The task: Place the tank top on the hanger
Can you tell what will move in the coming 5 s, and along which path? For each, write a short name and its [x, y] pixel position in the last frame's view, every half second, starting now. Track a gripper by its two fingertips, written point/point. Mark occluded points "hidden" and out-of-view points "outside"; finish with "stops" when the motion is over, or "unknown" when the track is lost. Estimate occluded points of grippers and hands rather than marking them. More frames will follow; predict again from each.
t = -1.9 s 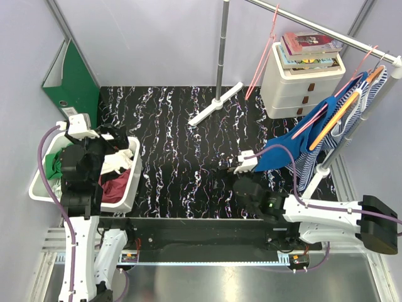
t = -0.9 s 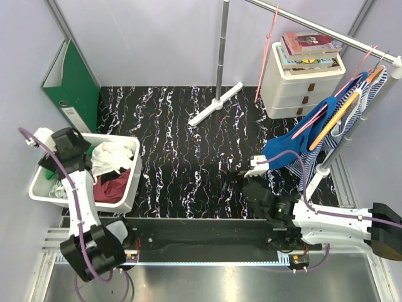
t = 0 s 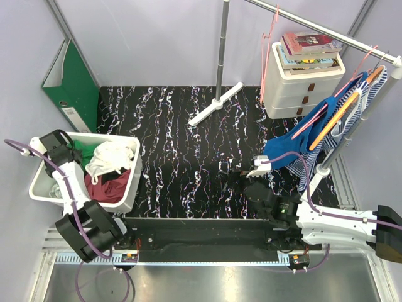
green tank top: [78, 155] [84, 141] [72, 130] [94, 110] [162, 141] [194, 188] stops
robot's left gripper: [75, 158]/[75, 158] [79, 139]/[79, 138] [62, 127]/[62, 127] [76, 92]/[77, 92] [170, 120]/[171, 121] [165, 152]/[184, 162] [177, 153]/[197, 160] [168, 170]/[187, 177] [169, 183]/[188, 189] [179, 186]/[186, 188] [183, 185]/[183, 185]
robot's right gripper: [221, 172]/[241, 171] [226, 174]/[245, 173] [228, 176]/[247, 175] [227, 177]/[246, 176] [229, 176]/[248, 175] [230, 183]/[249, 181] [219, 185]/[237, 182] [204, 172]/[221, 169] [202, 171]/[218, 169] [201, 167]/[214, 167] [209, 166]/[209, 166]

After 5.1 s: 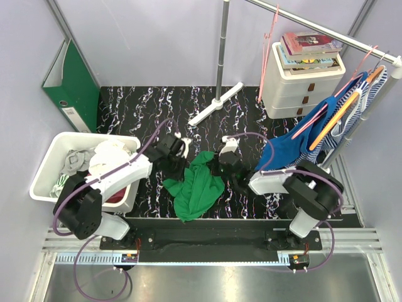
green tank top: [195, 186] [200, 127] [183, 161] [182, 162] [182, 162] [180, 165] [183, 169] [183, 169] [183, 169] [194, 159] [201, 152]
robot's left gripper: [183, 179]/[183, 179] [155, 115]/[155, 115] [141, 123]/[160, 124] [166, 133]/[186, 138] [177, 157]/[195, 165] [175, 154]/[194, 160] [162, 174]/[183, 176] [168, 181]/[187, 181] [174, 180]/[190, 179] [184, 164]/[184, 164] [153, 150]/[153, 150]
robot's right gripper: [209, 163]/[209, 163] [235, 131]/[235, 131] [230, 173]/[244, 173] [223, 171]/[239, 171] [230, 172]/[230, 172] [205, 202]/[205, 202] [202, 173]/[217, 169] [203, 158]/[216, 157] [203, 158]/[212, 158] [228, 150]/[228, 150] [253, 145]/[253, 145]

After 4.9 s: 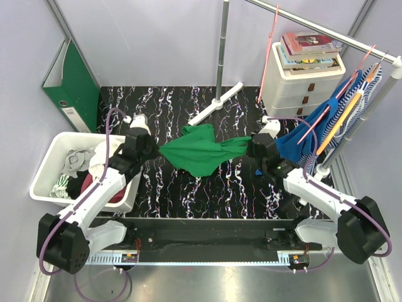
green tank top: [202, 150] [198, 158] stops
pink wire hanger: [266, 59] [266, 59] [266, 59] [266, 59] [266, 59] [266, 59] [269, 56] [278, 43] [281, 46] [269, 67] [258, 86]
robot's left gripper: [158, 147]/[158, 147] [155, 144]/[155, 144] [154, 133]/[174, 130] [150, 131]/[171, 130] [149, 132]/[170, 133] [149, 135]/[170, 136] [151, 135]/[171, 136] [151, 136]/[172, 137] [151, 136]/[172, 137] [154, 137]/[175, 138] [157, 139]/[178, 142]
robot's right gripper: [251, 142]/[251, 142] [245, 154]/[258, 156] [213, 177]/[227, 172] [193, 153]/[211, 143] [237, 58]/[264, 58] [257, 63]/[276, 64] [269, 66]/[269, 66] [281, 45]/[281, 45] [284, 55]/[284, 55] [270, 75]/[270, 75] [265, 92]/[265, 92]

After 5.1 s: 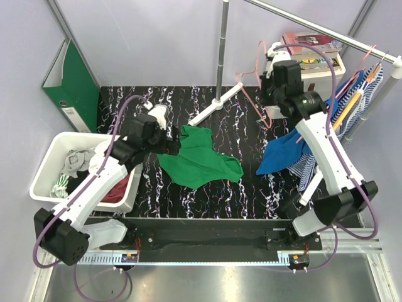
pink wire hanger: [257, 88] [248, 118] [254, 130] [256, 135] [251, 142] [247, 152] [242, 160] [233, 173] [228, 173] [226, 169] [220, 168]
robot's left gripper: [159, 141]/[180, 145] [167, 172]/[187, 177] [170, 185]/[189, 187] [178, 173]/[178, 173] [166, 163]/[183, 165] [177, 191]/[190, 191] [185, 181]/[185, 181] [172, 166]/[172, 166] [173, 162]/[173, 162] [176, 167]/[176, 167] [173, 161]/[173, 161]
robot's right gripper: [261, 95]/[261, 95] [253, 127]/[253, 127] [260, 139]/[260, 139] [265, 143]/[265, 143] [261, 152]/[261, 152] [256, 163]/[256, 163] [256, 169]/[256, 169] [249, 179]/[249, 179] [245, 180]/[245, 180] [242, 174]/[242, 174] [235, 175]/[235, 175]

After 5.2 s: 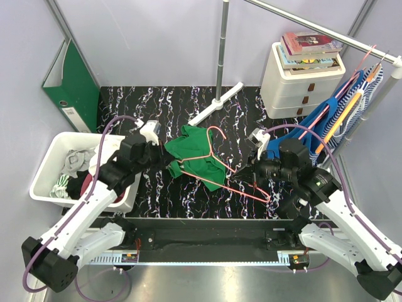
green tank top: [196, 157] [196, 157] [197, 159] [196, 160] [195, 160] [195, 160] [190, 159] [182, 157] [181, 157] stops
pink wire hanger: [217, 169] [212, 167] [208, 164] [204, 163] [199, 161] [197, 159] [193, 156] [185, 152] [178, 147] stops
robot's left gripper: [174, 157]/[174, 157] [184, 154]/[184, 154] [177, 152]/[190, 158] [180, 146]/[197, 153] [186, 139]/[202, 145] [197, 141]/[199, 142] [196, 137]/[197, 137] [187, 133]/[187, 133] [184, 130]/[185, 131] stops
robot's right gripper: [233, 175]/[233, 175] [228, 173]/[228, 173] [226, 171]/[226, 171] [221, 169]/[221, 169] [216, 168]/[216, 168] [215, 166]/[215, 166] [212, 166]/[220, 159] [220, 166]/[231, 158] [179, 197]/[189, 186] [167, 189]/[180, 182] [176, 190]/[186, 185]

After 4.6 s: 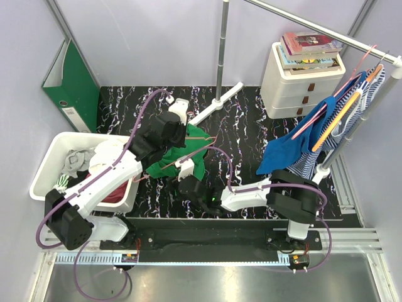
green tank top: [178, 155] [179, 157] [181, 158] [185, 158] [188, 156] [193, 155] [197, 153] [196, 153] [191, 154] [187, 155] [187, 155]
pink wire hanger: [177, 149] [176, 149] [178, 150] [182, 151] [183, 157] [182, 162] [181, 164] [180, 165] [179, 165] [176, 162] [175, 159]
robot's left gripper: [183, 133]/[184, 134] [182, 133]/[183, 133] [183, 134]/[183, 134] [187, 135]/[188, 136] [188, 149]/[188, 149] [182, 155]/[183, 155] [181, 156]/[182, 156] [181, 157]/[181, 157] [180, 157]/[181, 157] [175, 154]/[175, 154] [174, 152]/[174, 152]
robot's right gripper: [166, 188]/[179, 182] [178, 189]/[185, 187] [201, 183]/[201, 183] [215, 172]/[215, 172] [221, 161]/[221, 161] [228, 153]/[228, 153] [238, 147]/[238, 147] [237, 147]/[237, 147] [206, 150]/[206, 150] [203, 156]/[203, 156] [202, 157]/[220, 152]

